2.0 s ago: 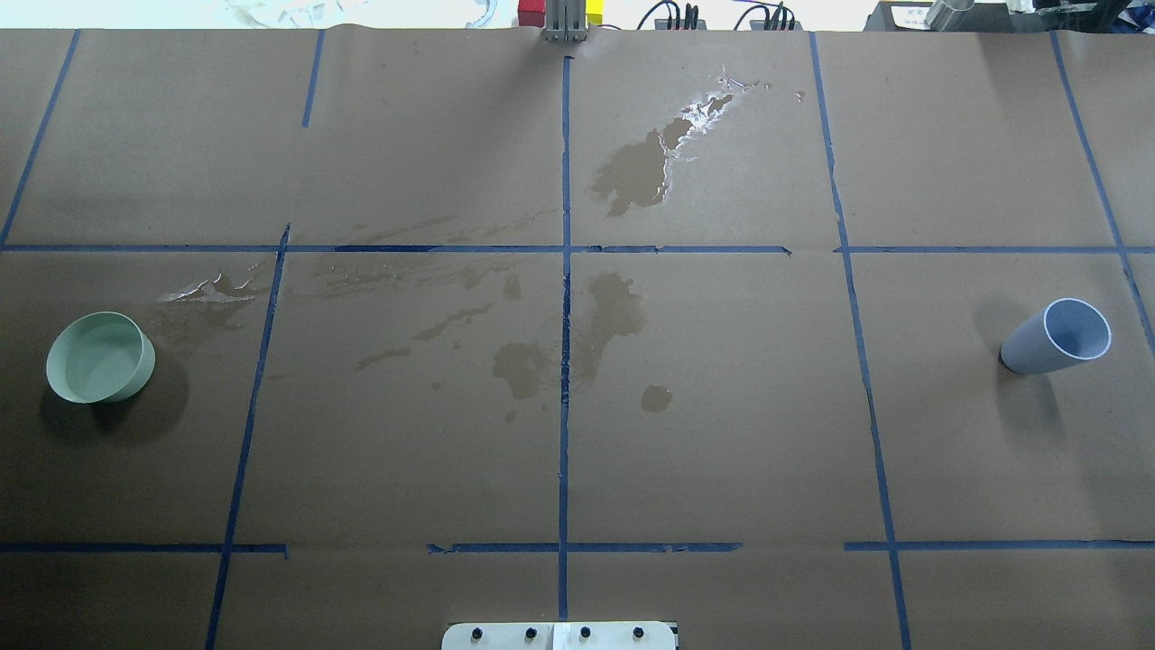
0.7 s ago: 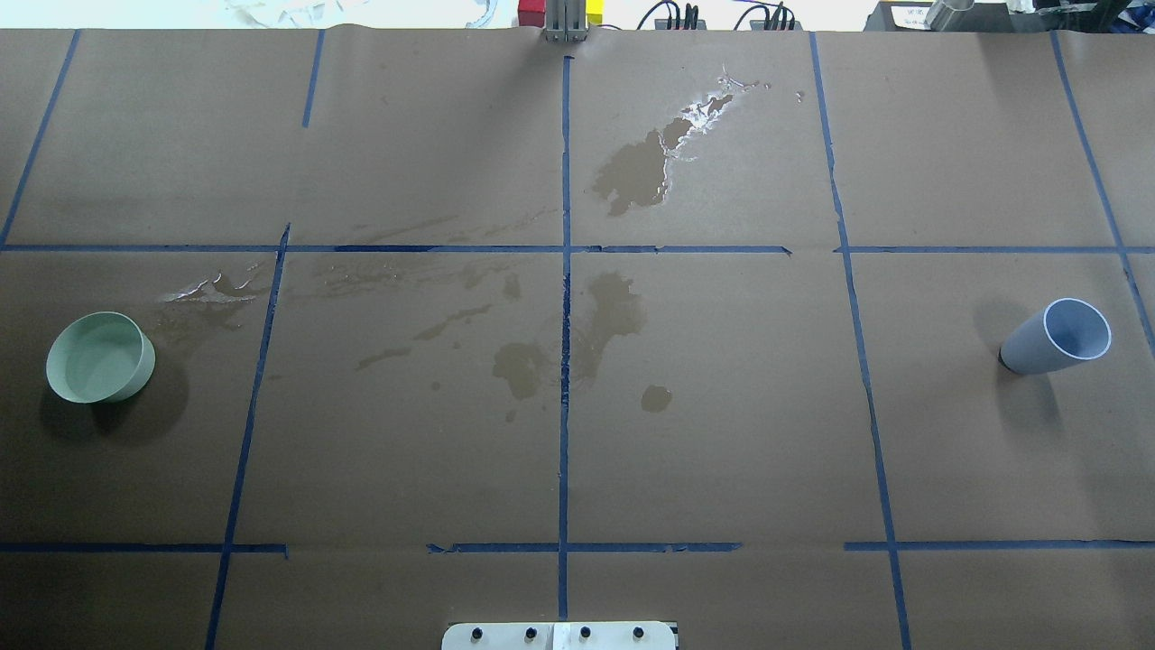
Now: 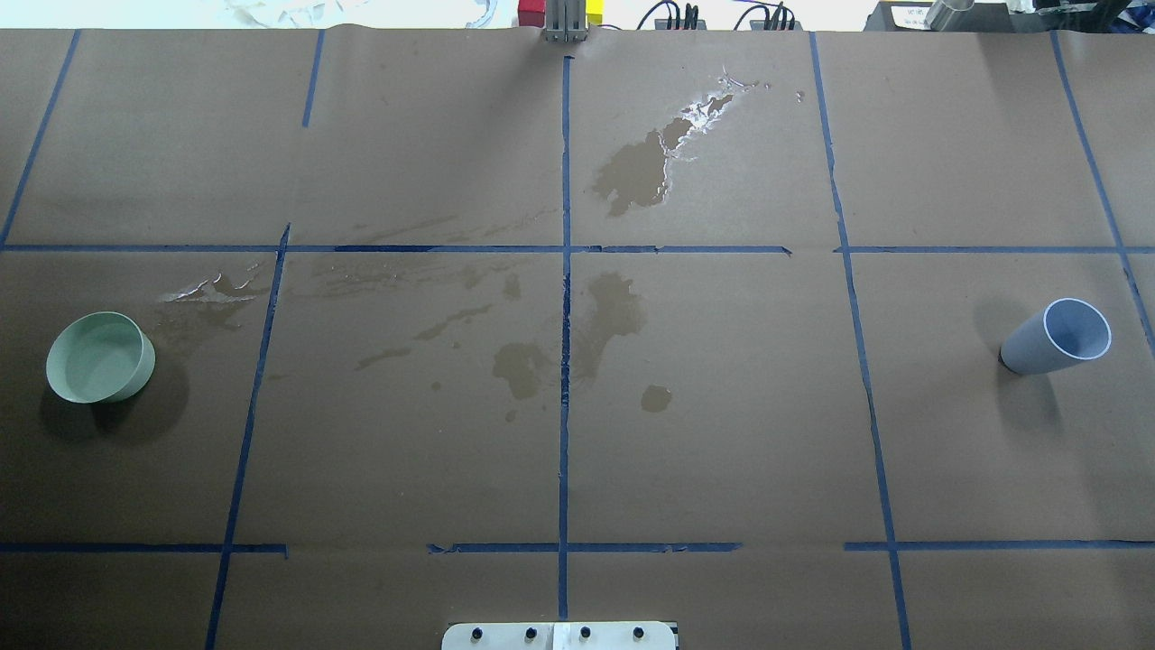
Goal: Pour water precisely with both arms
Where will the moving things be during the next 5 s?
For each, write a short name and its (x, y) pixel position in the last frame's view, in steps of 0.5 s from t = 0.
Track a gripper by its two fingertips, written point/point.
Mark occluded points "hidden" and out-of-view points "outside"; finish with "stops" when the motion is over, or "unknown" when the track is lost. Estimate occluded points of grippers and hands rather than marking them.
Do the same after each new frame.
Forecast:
light green bowl: (101, 358) (101, 358) (101, 358) (101, 358) (101, 358) (101, 358) (101, 359) (118, 351) (172, 326) (267, 319) (382, 335)
robot's left gripper: outside outside outside/(4, 327) outside/(61, 344) (11, 364)/(72, 360) (33, 372)/(72, 370) (51, 371)/(73, 370) (73, 363)/(75, 363) (127, 330)/(128, 330) (232, 318)/(234, 318) (348, 339)/(350, 339)

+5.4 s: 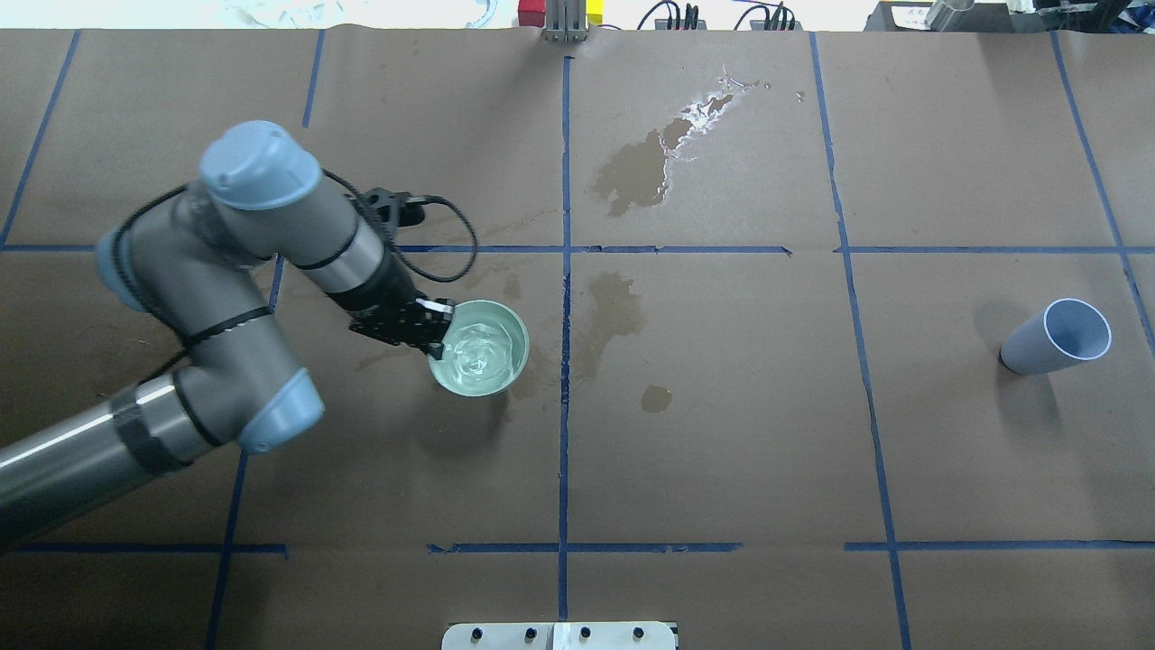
light green bowl: (478, 348) (551, 352) (573, 359) (569, 358) stops
robot's left gripper: (436, 354)/(438, 354) (506, 356)/(508, 356) (530, 364)/(531, 364) (526, 363)/(528, 363) (511, 356)/(533, 355) (485, 336)/(551, 328) (430, 320)/(499, 307) (387, 317)/(458, 302) (379, 308)/(450, 294) stops
robot's right gripper: outside outside outside outside outside outside outside (1099, 391)/outside (1069, 397)/(1133, 390) (1045, 391)/(1114, 383) (1050, 372)/(1122, 365)

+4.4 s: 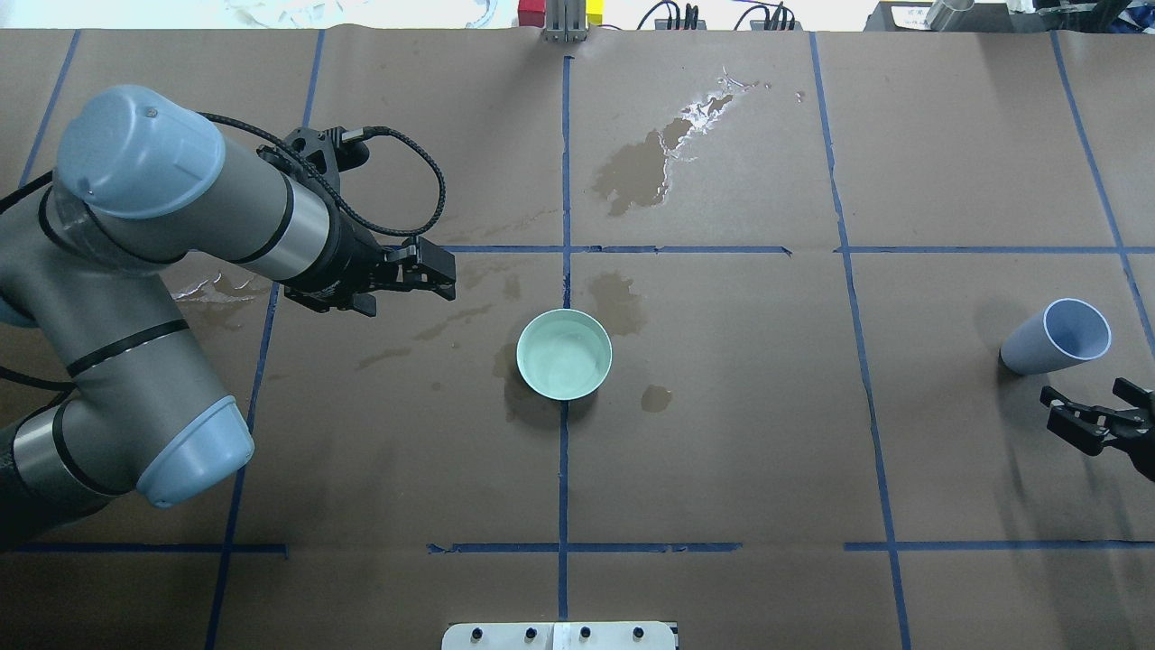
robot's left gripper: (378, 307)/(449, 292) (375, 305)/(447, 291) (374, 306)/(447, 291) (372, 306)/(445, 291) (354, 316)/(428, 301) (350, 318)/(424, 303) stops
robot's right gripper: (1047, 393)/(1115, 385) (1051, 375)/(1123, 368) (1042, 365)/(1113, 360) (1023, 363)/(1092, 358) (1022, 364)/(1090, 358) (1020, 361)/(1088, 355) (1022, 351)/(1089, 345) (1016, 341)/(1084, 335) (1019, 337)/(1086, 331) (1021, 333)/(1089, 327) (1021, 325)/(1080, 320)

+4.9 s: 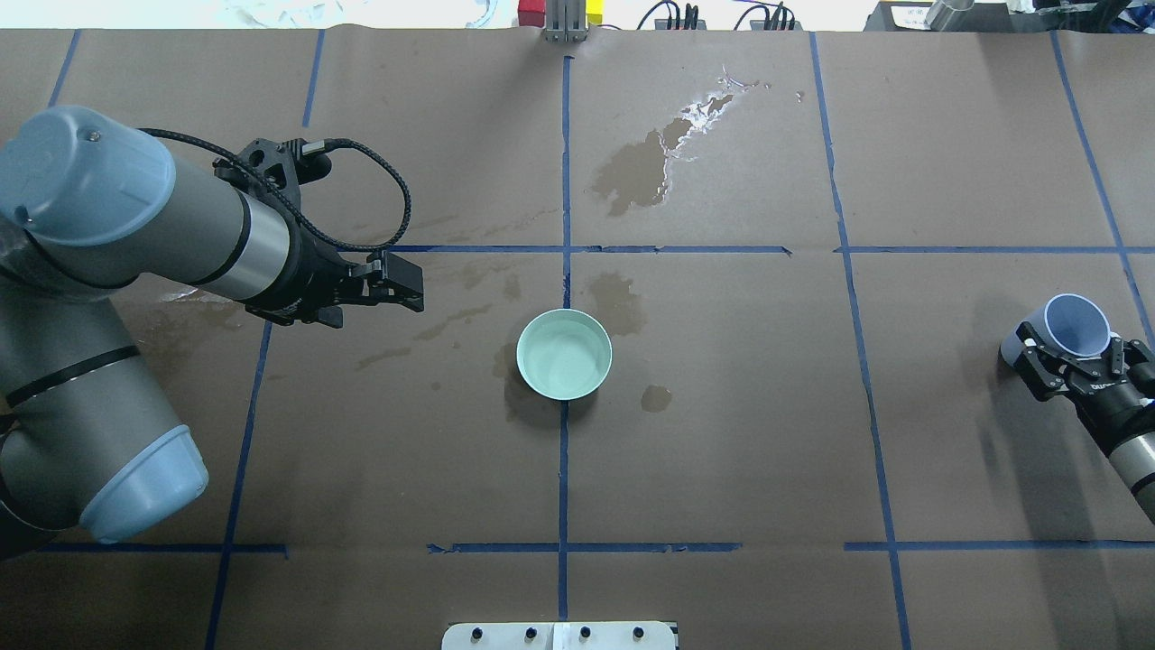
tall blue cup: (1056, 332) (1043, 314) (945, 284) (859, 254) (757, 261) (714, 277) (675, 293) (646, 309) stops
robot's left gripper: (344, 318)/(418, 303) (340, 320)/(414, 305) (331, 321)/(405, 306) (324, 322)/(398, 306) stops
robot's right gripper: (1021, 328)/(1084, 322) (1000, 312)/(1060, 300) (907, 287)/(966, 268) (817, 260)/(876, 237) (719, 266)/(779, 242) (648, 304)/(707, 277) (628, 313)/(680, 280) (624, 320)/(663, 282) (626, 329)/(652, 289) (632, 329)/(643, 289) (631, 326)/(630, 285)

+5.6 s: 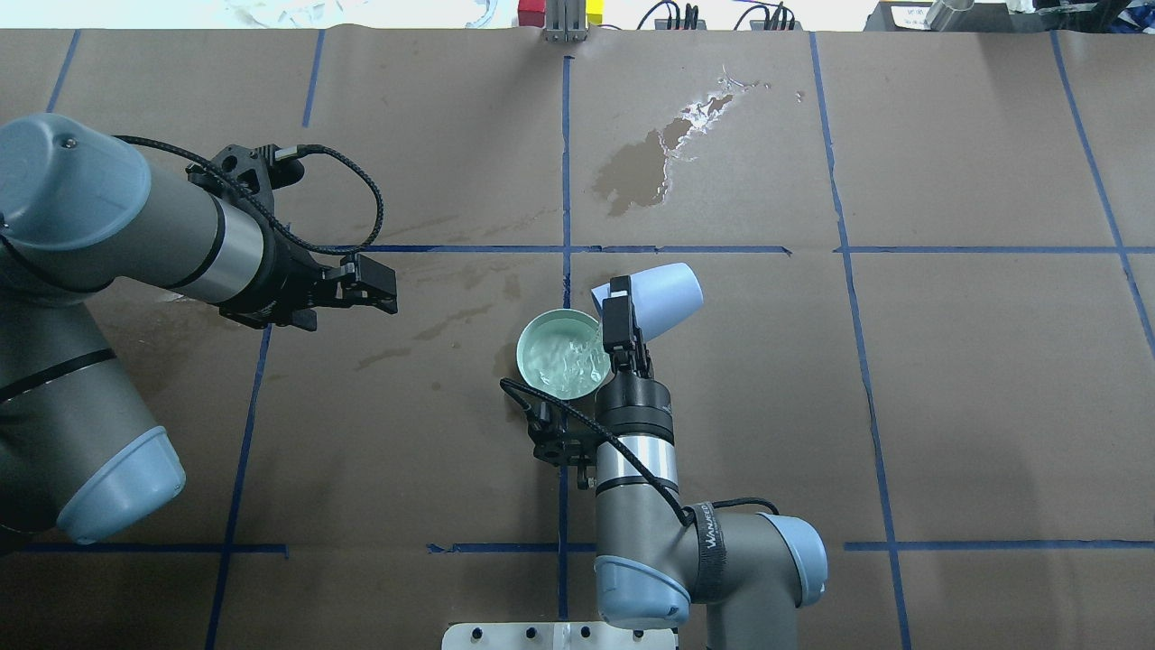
tall blue cup: (648, 302) (641, 296) (634, 291) (641, 297) (649, 303) (739, 318) (858, 313) (943, 283) (1008, 256) (1042, 256) (1054, 267)
robot's right gripper: (635, 320)/(621, 281) (634, 313)/(613, 274) (614, 308)/(612, 265) (595, 314)/(636, 272) (617, 311)/(679, 282) (703, 321)/(769, 302) (817, 311)/(881, 300) (909, 282)/(974, 275) (977, 249)/(1043, 248) (1009, 253)/(1071, 257) (1020, 259)/(1080, 263)

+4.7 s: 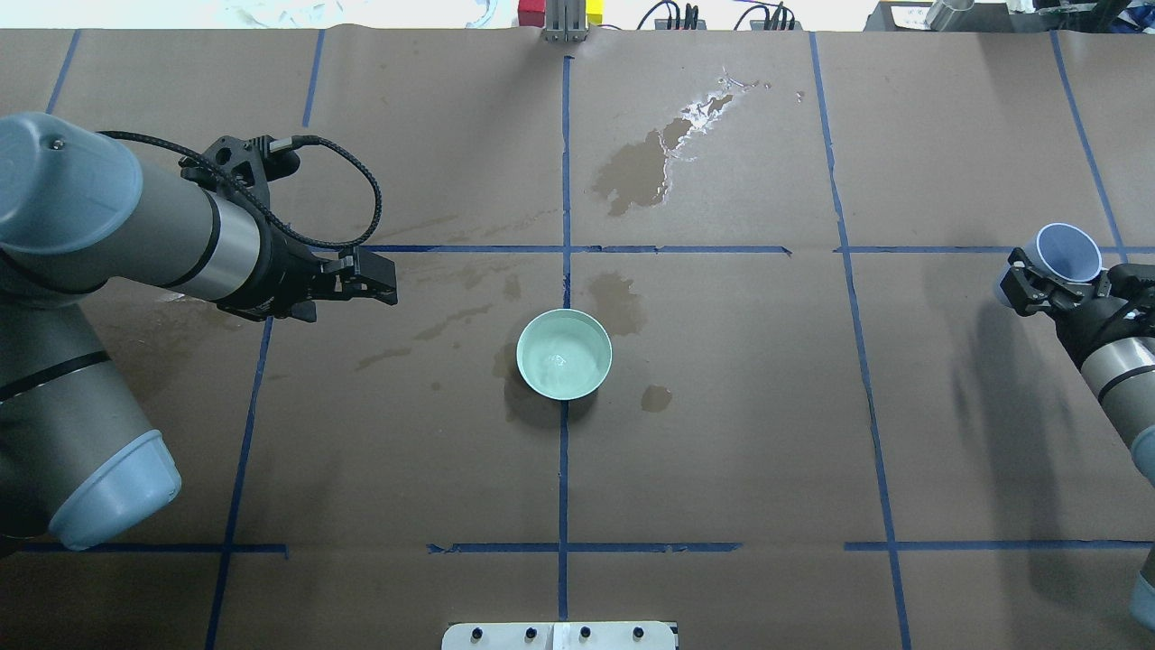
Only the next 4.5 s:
tall blue cup: (1050, 265) (1057, 269) (1052, 274) (1045, 281) (1042, 287) stops
robot's left gripper: (318, 312)/(392, 296) (318, 311)/(392, 295) (317, 310)/(391, 294) (316, 310)/(390, 294) (313, 311)/(388, 295) (313, 311)/(388, 295) (313, 312)/(388, 296) (314, 316)/(389, 300) (333, 329)/(407, 313) (403, 350)/(474, 335)
robot's right gripper: (1016, 256)/(1076, 260) (1022, 262)/(1083, 266) (1017, 267)/(1078, 271) (1011, 274)/(1071, 276) (1006, 277)/(1075, 280) (1004, 283)/(1071, 286) (1010, 306)/(1075, 307) (1022, 347)/(1085, 345) (1051, 376)/(1111, 373) (1109, 356)/outside

